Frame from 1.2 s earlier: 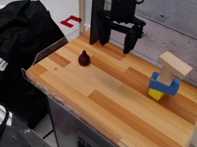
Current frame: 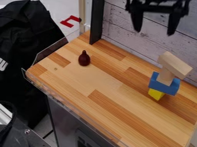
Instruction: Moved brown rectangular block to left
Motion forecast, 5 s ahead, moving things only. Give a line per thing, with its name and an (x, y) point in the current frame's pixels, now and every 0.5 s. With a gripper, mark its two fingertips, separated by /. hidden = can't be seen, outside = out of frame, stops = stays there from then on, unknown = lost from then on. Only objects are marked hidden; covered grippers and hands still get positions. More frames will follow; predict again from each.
light brown rectangular wooden block: (175, 65) (175, 65) (175, 65) (175, 65) (175, 65) (176, 65) (177, 66) (162, 57) (134, 43) (110, 49) (98, 63)
black robot gripper: (138, 32)/(170, 35) (149, 26)/(180, 26) (157, 35)/(185, 33) (161, 50)/(187, 47) (163, 63)/(188, 60) (164, 69)/(186, 66) (167, 72)/(185, 68) (152, 64)/(169, 60) (125, 51)/(142, 44) (101, 56)/(117, 50) (90, 69)/(105, 65)

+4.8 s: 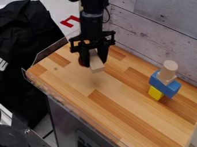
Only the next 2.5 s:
light brown rectangular wooden block: (96, 61) (102, 67) (108, 76) (112, 84) (106, 83) (106, 83)
black robot gripper: (87, 67)/(103, 63) (94, 72)/(109, 69) (100, 82)/(115, 79) (104, 88)/(120, 85) (97, 82)/(119, 78) (102, 62)/(127, 61)

